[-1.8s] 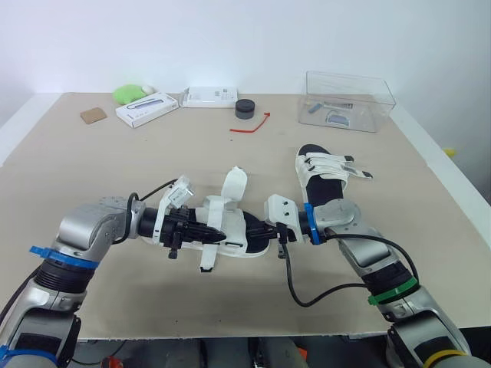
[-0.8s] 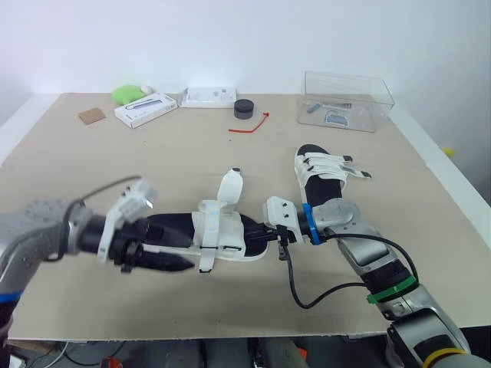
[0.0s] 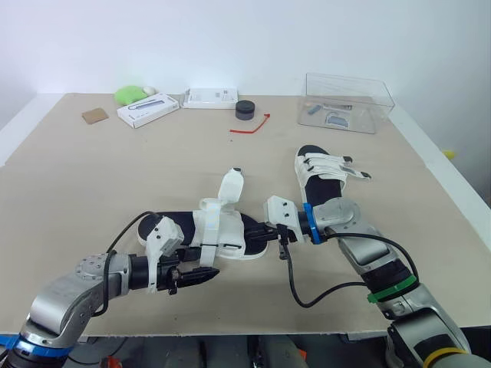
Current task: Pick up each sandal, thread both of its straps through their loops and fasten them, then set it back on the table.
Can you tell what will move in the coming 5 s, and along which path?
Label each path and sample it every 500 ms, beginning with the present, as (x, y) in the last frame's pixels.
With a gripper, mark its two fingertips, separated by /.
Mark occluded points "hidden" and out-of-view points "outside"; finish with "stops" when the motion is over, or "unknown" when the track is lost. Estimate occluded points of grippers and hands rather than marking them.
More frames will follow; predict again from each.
left gripper: (210, 252)/(219, 271) (206, 286)/(206, 289) (206, 311)/(206, 315) (212, 299)/(211, 303) (218, 287)/(217, 292) (224, 275)/(222, 280) (220, 248)/(220, 251) (216, 220)/(217, 223) (208, 194)/(216, 200) (207, 182)/(222, 195) (200, 183)/(213, 191)

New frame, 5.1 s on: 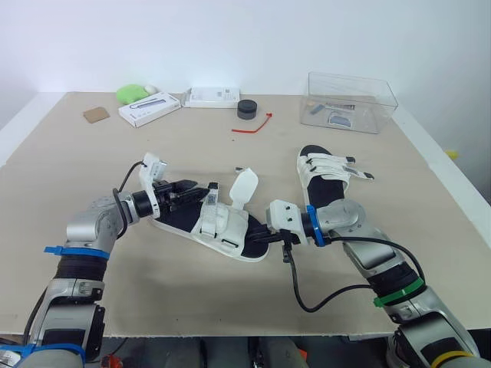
white and black sandal: (209, 228) (210, 228) (210, 228) (210, 228) (210, 228) (210, 228) (211, 228) (210, 229) (208, 232) (206, 236) (205, 237)
left gripper: (198, 183)/(210, 191) (200, 191)/(202, 193) (205, 191)/(207, 194) (210, 191)/(212, 194) (214, 186)/(215, 189) (213, 192)/(214, 195) (215, 190)/(216, 193) (221, 188)/(223, 190) (214, 196)/(215, 199) (206, 205)/(208, 207) (204, 205)/(206, 207)
right gripper: (248, 235)/(250, 240) (248, 235)/(250, 240) (248, 235)/(251, 240) (249, 235)/(251, 240) (249, 235)/(251, 240) (249, 235)/(251, 240) (249, 235)/(251, 240) (249, 234)/(252, 238) (249, 229)/(251, 233) (249, 224)/(251, 229) (248, 222)/(250, 227)

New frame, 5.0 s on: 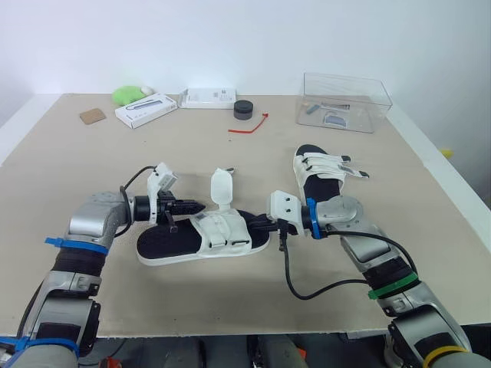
left gripper: (204, 205)/(206, 207) (218, 192)/(219, 195) (241, 155)/(243, 156) (241, 159)/(244, 162) (241, 163)/(245, 168) (242, 173)/(245, 182) (248, 205)/(241, 226) (224, 208)/(219, 236) (218, 216)/(216, 240) (235, 242)/(235, 256) (253, 267)/(254, 272)

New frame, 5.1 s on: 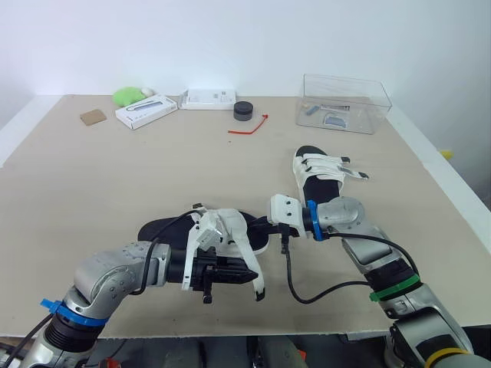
left gripper: (256, 272)/(258, 275) (249, 270)/(251, 272) (236, 255)/(238, 257) (225, 225)/(226, 228) (234, 215)/(236, 217) (236, 216)/(238, 218) (233, 216)/(235, 219) (233, 212)/(234, 214) (231, 217)/(232, 219) (233, 217)/(234, 218) (235, 217)/(236, 218)

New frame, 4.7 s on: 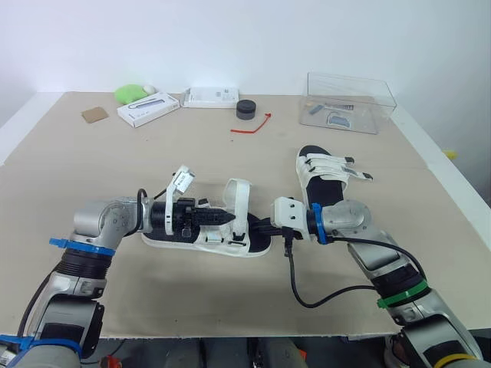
left gripper: (235, 216)/(236, 218) (235, 217)/(236, 219) (235, 218)/(236, 219) (235, 219)/(236, 220) (232, 226)/(234, 228) (230, 227)/(231, 229) (232, 228)/(233, 230) (238, 228)/(240, 230) (242, 223)/(243, 224) stops

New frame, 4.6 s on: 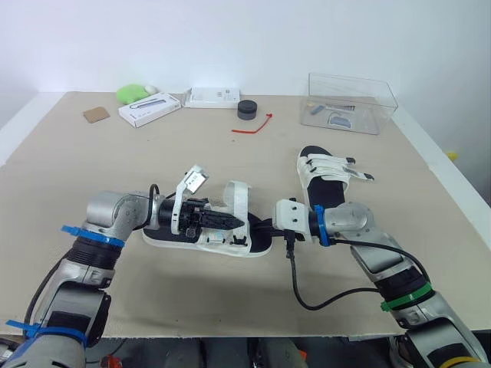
left gripper: (243, 222)/(245, 225) (242, 224)/(244, 226) (241, 226)/(243, 228) (240, 227)/(242, 229) (242, 225)/(243, 228) (244, 233)/(244, 236) (243, 227)/(246, 235) (241, 217)/(249, 232) (242, 227)/(247, 238) (243, 242)/(244, 245) (229, 228)/(229, 245)

